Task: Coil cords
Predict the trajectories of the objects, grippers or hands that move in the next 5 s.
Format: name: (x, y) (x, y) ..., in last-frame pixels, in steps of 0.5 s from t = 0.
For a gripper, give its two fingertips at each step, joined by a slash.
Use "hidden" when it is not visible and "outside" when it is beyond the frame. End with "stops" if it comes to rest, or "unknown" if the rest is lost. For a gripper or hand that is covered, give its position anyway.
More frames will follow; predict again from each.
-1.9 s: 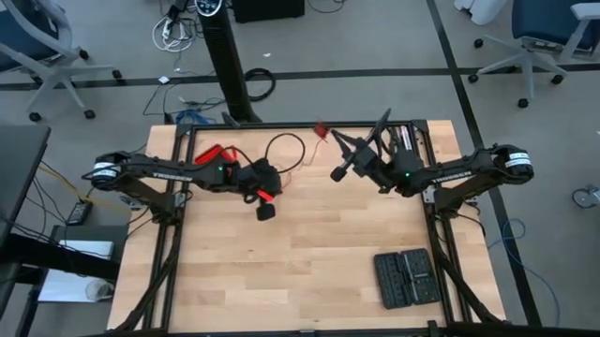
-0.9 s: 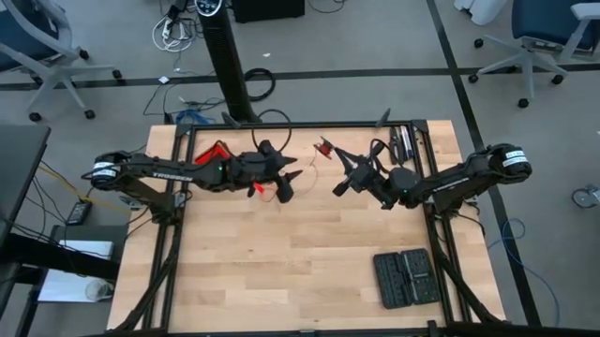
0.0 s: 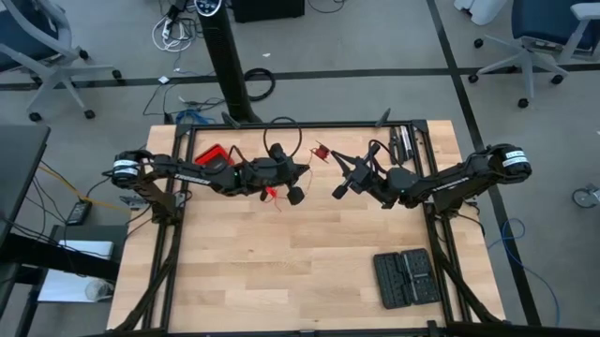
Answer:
small wire spool: (322, 152) (322, 154) (324, 145) (320, 150) (319, 179) (333, 143) (323, 141) (324, 147) (323, 150) (322, 153) (321, 155)
thin red cord: (288, 184) (291, 186) (291, 183) (290, 180) (284, 179) (291, 182) (291, 181) (297, 188) stops
robot's left gripper: (308, 166)/(309, 167) (313, 175)/(313, 175) (309, 177)/(309, 177) (297, 171)/(297, 171) (269, 156)/(269, 156) (287, 186)/(287, 186) (289, 189)/(289, 192) (296, 164)/(302, 175) (313, 158)/(319, 169) (313, 156)/(318, 164) (315, 158)/(315, 158)
robot's right gripper: (332, 152)/(332, 152) (332, 153)/(332, 153) (333, 143)/(333, 143) (328, 151)/(328, 151) (327, 175)/(327, 175) (341, 143)/(341, 143) (332, 142)/(332, 142) (332, 149)/(332, 149) (333, 151)/(333, 151) stops

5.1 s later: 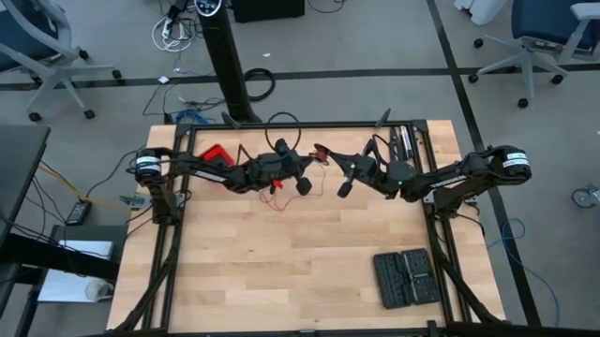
small wire spool: (321, 155) (321, 159) (322, 151) (324, 143) (321, 148) (318, 151) (319, 151) (320, 148) stops
robot's left gripper: (314, 158)/(314, 158) (301, 152)/(301, 152) (311, 168)/(311, 168) (316, 183)/(316, 184) (303, 166)/(308, 175) (304, 156)/(310, 164) (305, 159)/(308, 162) (304, 158)/(304, 158) (320, 177)/(320, 178) (313, 188)/(317, 197) (314, 179)/(318, 188)

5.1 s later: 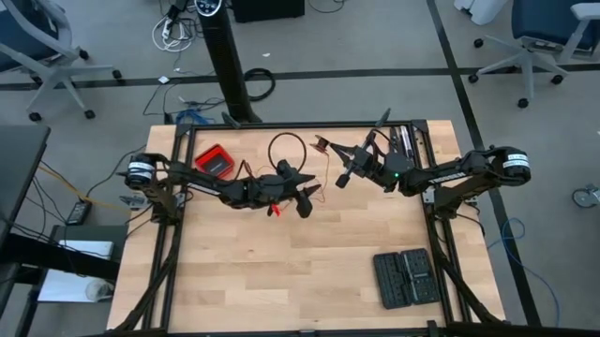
robot's left gripper: (315, 176)/(320, 184) (319, 165)/(325, 173) (321, 167)/(326, 175) (319, 163)/(325, 171) (320, 163)/(325, 170) (325, 167)/(331, 173) (327, 168)/(330, 172) (309, 160)/(309, 160) (318, 186)/(318, 186) (306, 177)/(307, 178) (294, 160)/(303, 170)

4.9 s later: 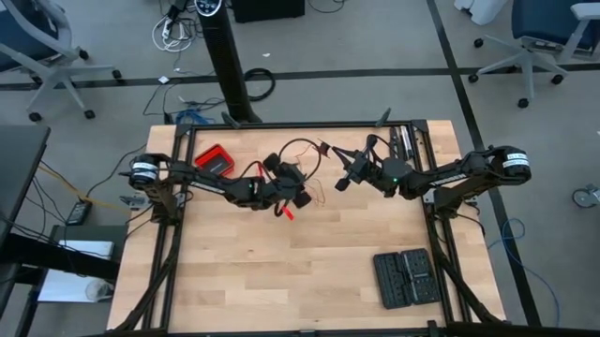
thin red cord: (299, 183) (297, 183) (298, 184) (299, 184) (302, 188) (305, 191) (306, 192) (306, 193) (306, 194) (302, 191) (304, 188)
robot's left gripper: (298, 164)/(306, 174) (296, 156)/(304, 165) (284, 142)/(293, 151) (299, 145)/(307, 155) (317, 173)/(324, 186) (305, 184)/(312, 195) (313, 172)/(321, 182) (315, 167)/(324, 177) (316, 163)/(322, 169) (308, 163)/(308, 163) (317, 175)/(317, 175)

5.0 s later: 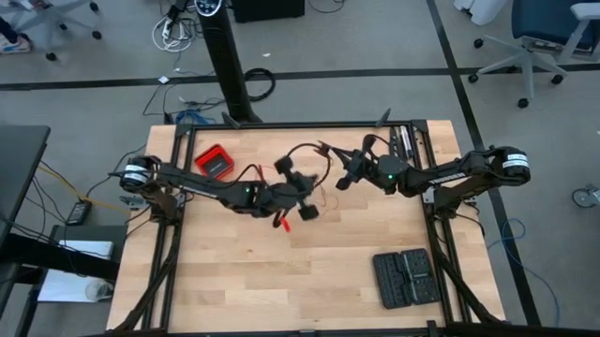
robot's left gripper: (317, 175)/(317, 175) (309, 184)/(309, 184) (285, 179)/(289, 184) (283, 158)/(290, 168) (312, 169)/(316, 179) (313, 167)/(317, 177) (305, 167)/(311, 176) (310, 173)/(315, 181) (304, 165)/(312, 177) (303, 158)/(306, 171) (303, 166)/(304, 180)

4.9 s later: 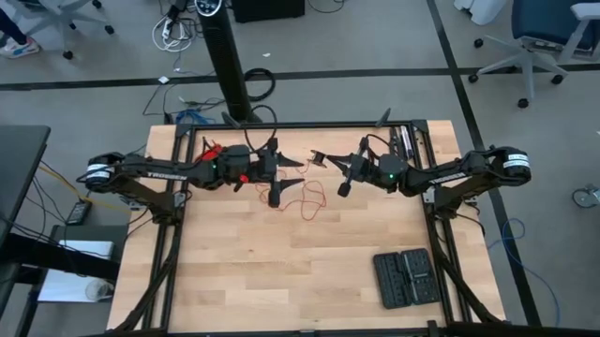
robot's left gripper: (303, 164)/(304, 178) (298, 169)/(300, 182) (302, 173)/(305, 183) (298, 168)/(303, 178) (293, 164)/(299, 175) (297, 167)/(301, 180) (299, 168)/(301, 175) (303, 171)/(303, 172) (296, 166)/(296, 166) (317, 183)/(317, 183) (311, 193)/(311, 193)

